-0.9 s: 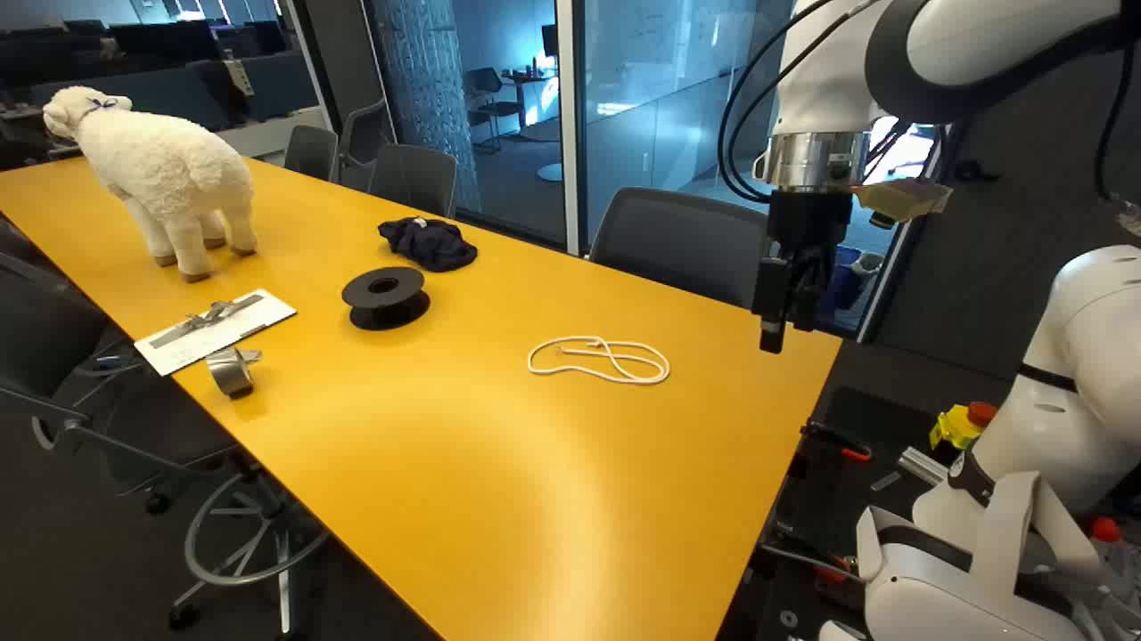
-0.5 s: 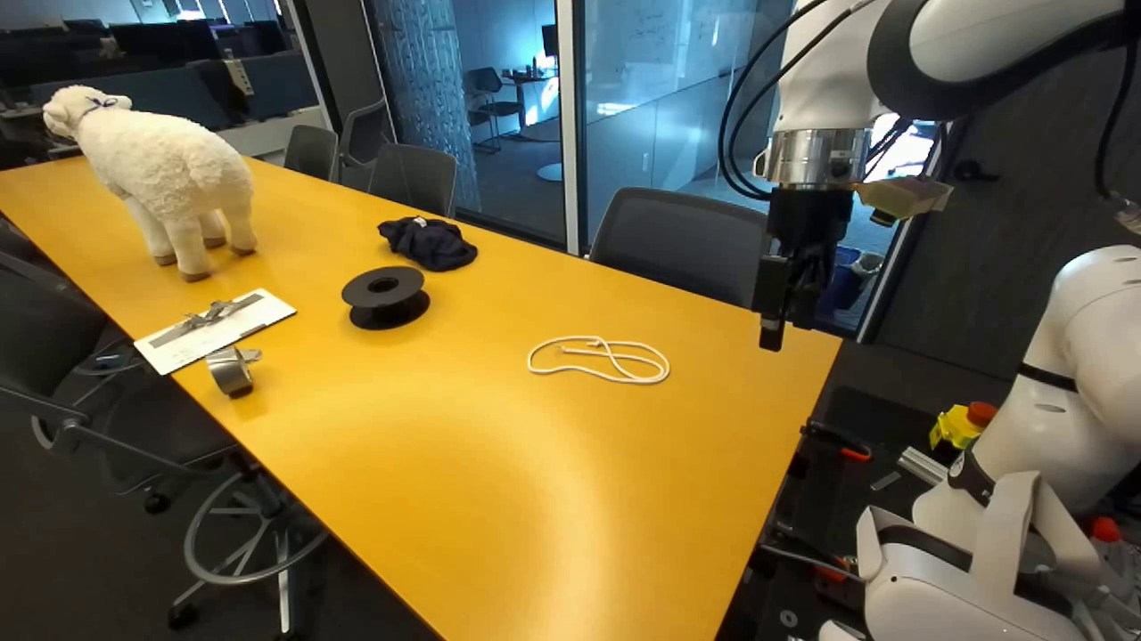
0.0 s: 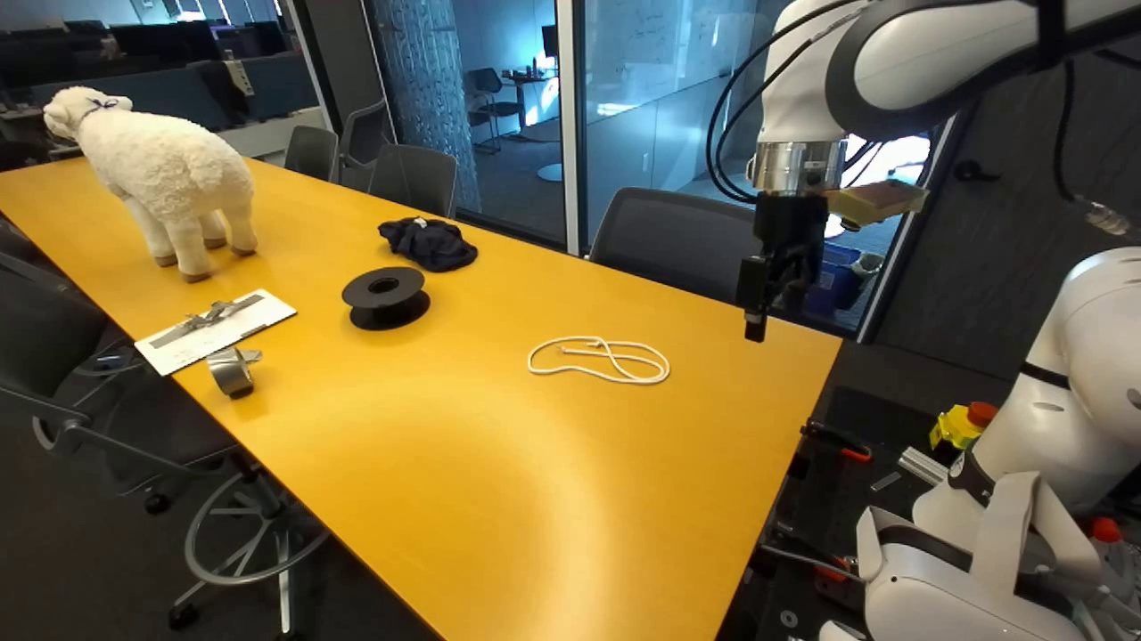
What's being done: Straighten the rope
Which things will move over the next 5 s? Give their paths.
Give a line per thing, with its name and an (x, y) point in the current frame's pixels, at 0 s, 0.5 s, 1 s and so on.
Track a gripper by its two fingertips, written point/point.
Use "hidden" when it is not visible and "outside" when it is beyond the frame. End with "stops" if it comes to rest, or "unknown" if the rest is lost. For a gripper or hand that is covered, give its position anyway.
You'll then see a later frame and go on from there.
white rope: (601, 360) (601, 360) (601, 360) (601, 360) (601, 360) (601, 360) (601, 360) (601, 360) (604, 360) (607, 354) (590, 327)
gripper: (791, 318)/(756, 338) (728, 299)/(690, 317) (648, 305)/(612, 321) (586, 323)/(548, 332) (555, 343)/(516, 349) (546, 362)/(507, 368) (547, 359)/(511, 371) (545, 362)/(518, 371) (537, 363)/(531, 366) (538, 341)/(535, 342) (531, 265)/(528, 266)

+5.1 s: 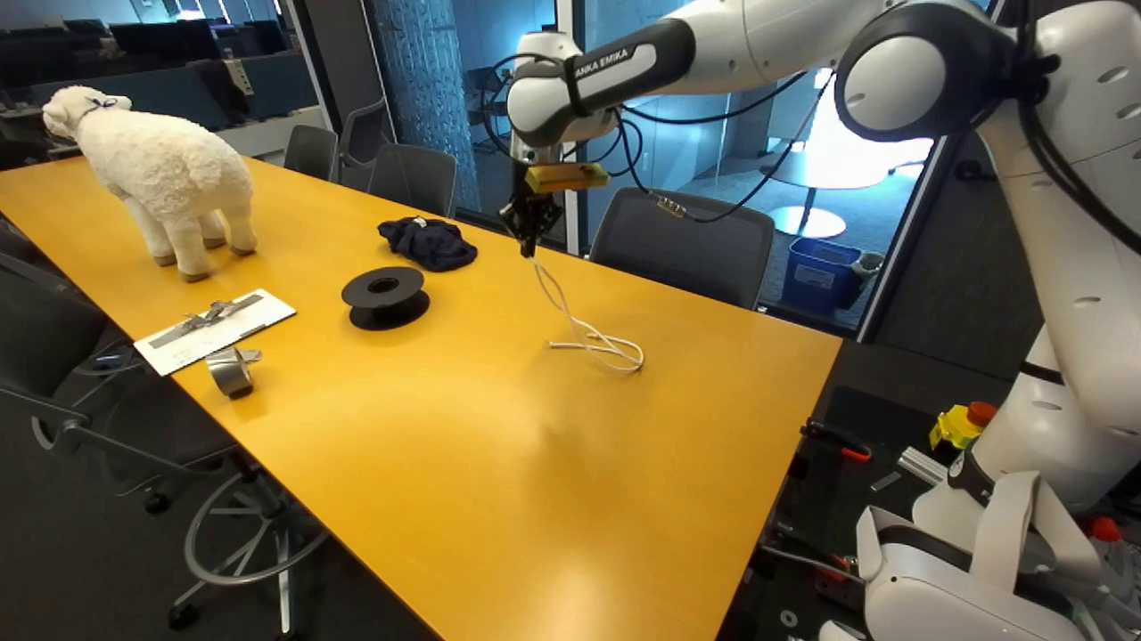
white rope: (587, 322) (571, 281) (547, 274) (522, 271) (527, 265) (602, 280) (641, 306) (654, 322) (665, 337) (681, 356) (681, 356)
gripper: (531, 254)/(527, 255) (549, 176)/(545, 177) (529, 150)/(525, 151) (485, 156)/(481, 158) (518, 115)/(514, 117) (632, 141)/(628, 143) (699, 200)/(696, 201) (733, 238)/(729, 240) (762, 260)/(758, 261) (780, 261)/(752, 269) (768, 262)/(723, 279)

